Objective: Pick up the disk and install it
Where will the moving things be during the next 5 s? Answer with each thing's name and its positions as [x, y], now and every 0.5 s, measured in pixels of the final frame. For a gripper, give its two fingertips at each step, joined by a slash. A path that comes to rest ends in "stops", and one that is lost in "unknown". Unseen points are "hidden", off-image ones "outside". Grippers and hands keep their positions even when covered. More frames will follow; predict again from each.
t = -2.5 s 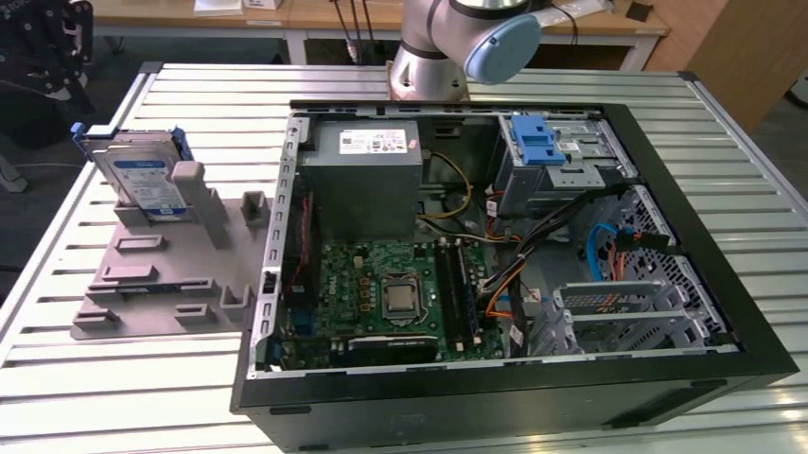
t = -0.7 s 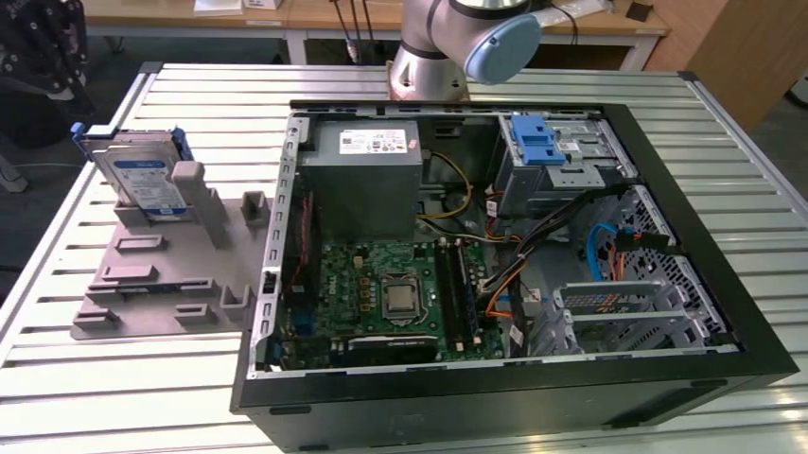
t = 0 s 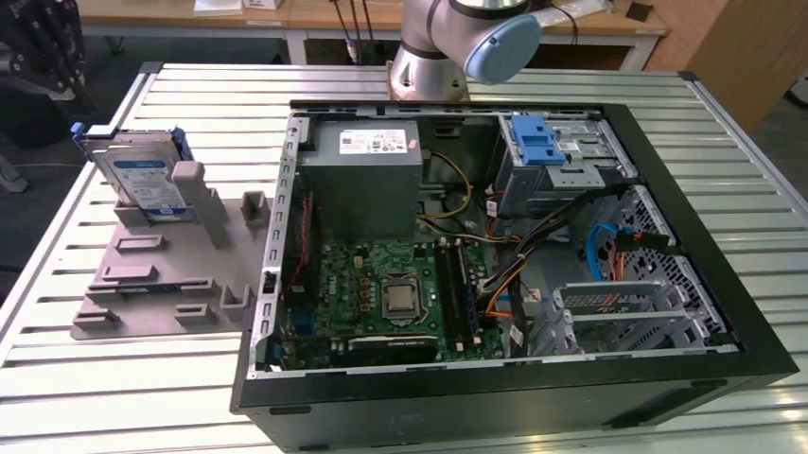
gripper: [91, 118]/[91, 119] [91, 119]/[91, 119] [93, 117]/[92, 119] [98, 115]/[90, 130] [104, 115]/[90, 140] [110, 118]/[94, 147] [114, 125]/[98, 153] [116, 131]/[100, 159] [118, 136]/[103, 165] stops

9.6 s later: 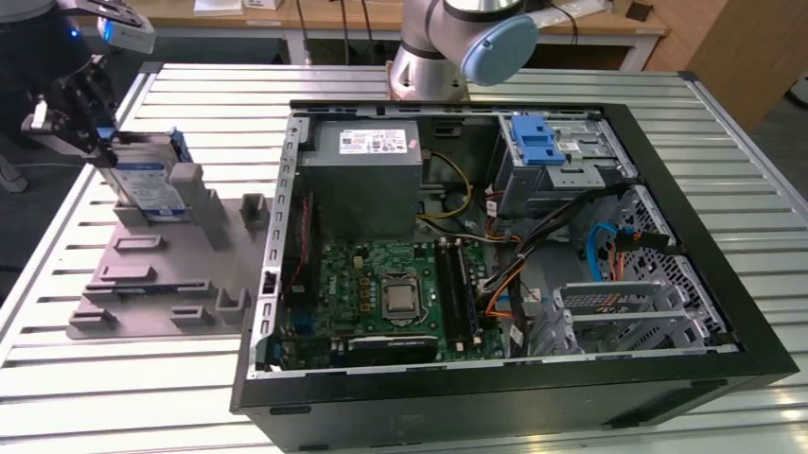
gripper: [122, 155]/[113, 171] [121, 156]/[113, 171] [121, 155]/[112, 173] [122, 154]/[112, 173] [120, 154]/[112, 170] [119, 152]/[111, 168] [118, 152]/[110, 168] [117, 150]/[109, 165] [115, 147]/[107, 163] [114, 145]/[105, 160] [112, 141]/[103, 157]

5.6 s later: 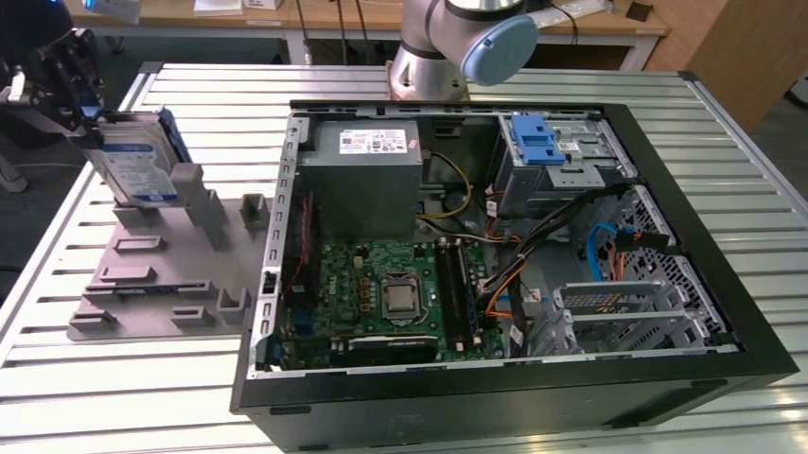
hard disk in blue caddy: [133, 159] [132, 156] [130, 154] [129, 151] [128, 148] [127, 145] [126, 142] [125, 139] [124, 135] stops
gripper: [108, 136]/[100, 152] [106, 133]/[98, 149] [105, 130]/[96, 146] [103, 127]/[94, 143] [101, 125]/[92, 140] [99, 121]/[90, 137] [97, 118]/[87, 134] [94, 114]/[85, 130] [92, 111]/[82, 126] [90, 107]/[80, 123] [88, 104]/[77, 119]

